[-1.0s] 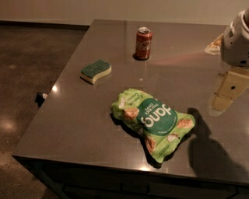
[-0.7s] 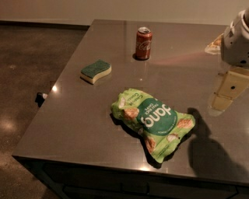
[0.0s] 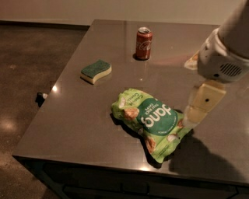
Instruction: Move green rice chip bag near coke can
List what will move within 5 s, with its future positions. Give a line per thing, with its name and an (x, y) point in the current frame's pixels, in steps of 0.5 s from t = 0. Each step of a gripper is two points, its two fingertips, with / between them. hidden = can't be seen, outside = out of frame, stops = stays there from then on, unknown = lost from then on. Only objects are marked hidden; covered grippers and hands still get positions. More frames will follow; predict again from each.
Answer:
green rice chip bag: (153, 122) (153, 122) (153, 122) (153, 122) (153, 122) (153, 115) (149, 102) (144, 82) (147, 72) (154, 68) (158, 67)
robot gripper: (188, 125)/(186, 65) (160, 133)/(164, 77) (139, 137)/(151, 85) (133, 135)/(151, 91) (133, 130)/(149, 103) (136, 124)/(148, 106) (135, 110)/(144, 95) (132, 90)/(141, 76) (135, 79)/(143, 66) (142, 75)/(150, 62) (145, 73)/(154, 61)

